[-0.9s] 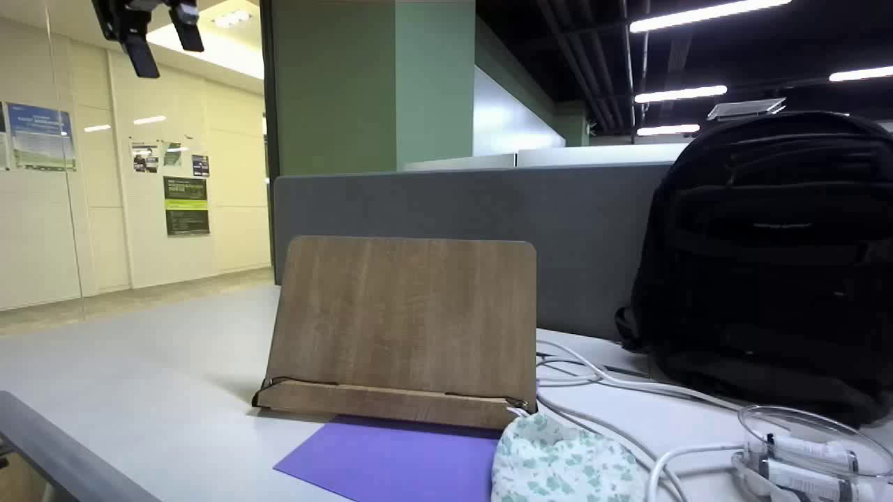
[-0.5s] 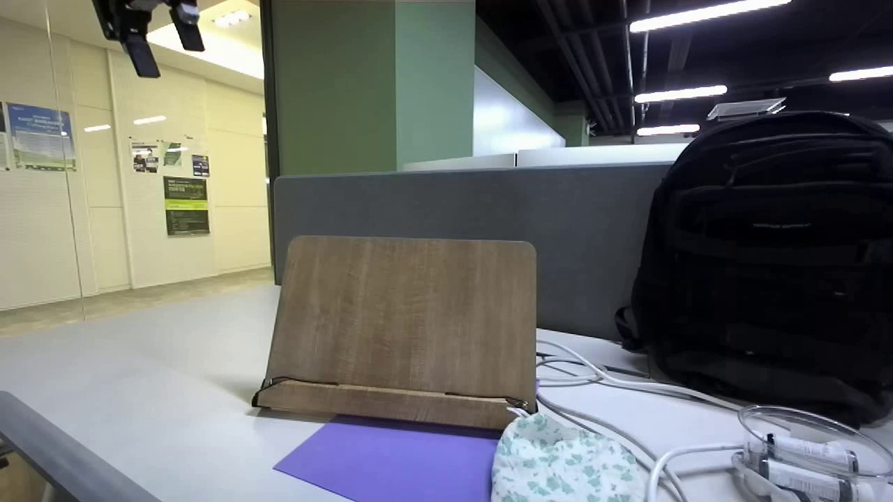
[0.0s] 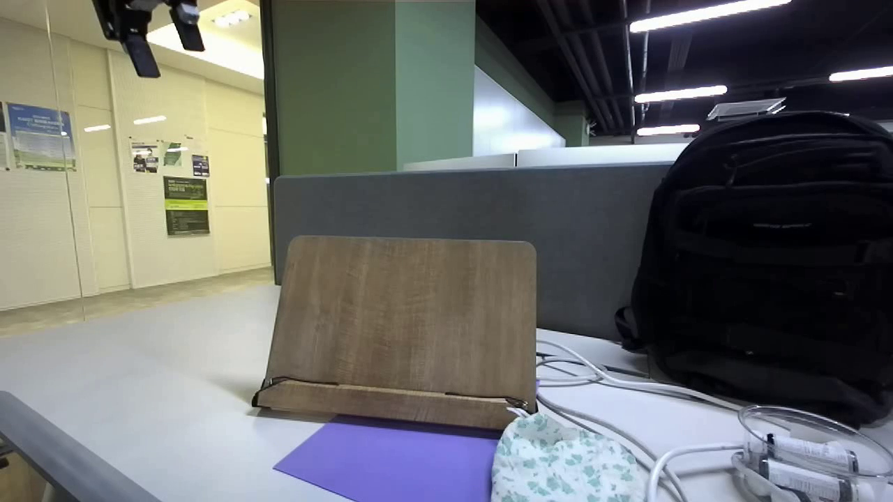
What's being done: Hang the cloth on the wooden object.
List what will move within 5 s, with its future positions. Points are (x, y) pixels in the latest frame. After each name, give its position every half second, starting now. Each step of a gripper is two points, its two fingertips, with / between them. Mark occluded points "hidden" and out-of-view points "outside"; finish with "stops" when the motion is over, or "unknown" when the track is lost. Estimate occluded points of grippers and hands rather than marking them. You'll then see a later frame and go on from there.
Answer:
gripper: (195, 51)/(152, 75) (216, 69)/(176, 92) (275, 155)/(237, 161) (312, 170)/(265, 166) (353, 181)/(298, 183) (443, 283)/(362, 262) (462, 347)/(379, 308) (494, 383)/(399, 338) (557, 494)/(437, 427) outside outside

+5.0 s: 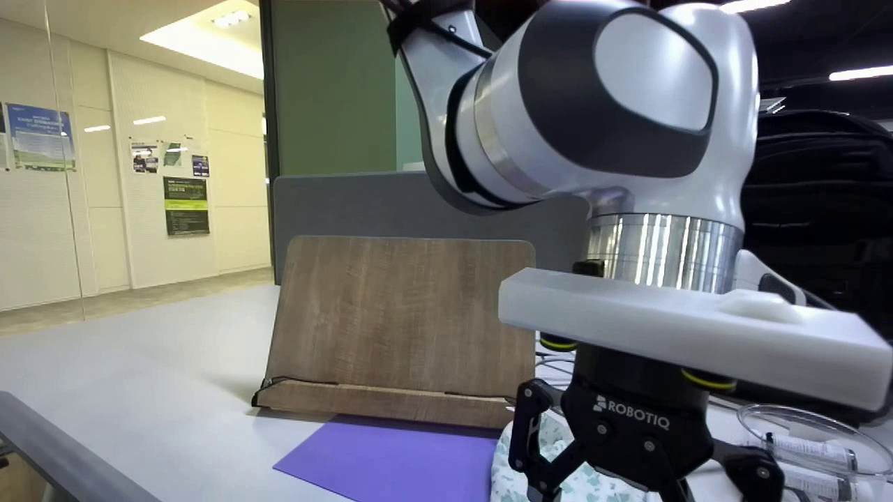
white cloth with green print: (567, 469) (567, 469) (523, 411) (477, 350) (431, 289) (451, 298) (457, 289) (459, 275) (459, 258) (464, 267) (462, 285)
gripper: outside outside outside (468, 306)/(466, 306) (446, 166)/(446, 166) (446, 174)/(445, 174) (447, 191)/(446, 191) (448, 179)/(447, 179) (458, 159)/(457, 159) (474, 178)/(474, 177) (482, 193)/(476, 188)

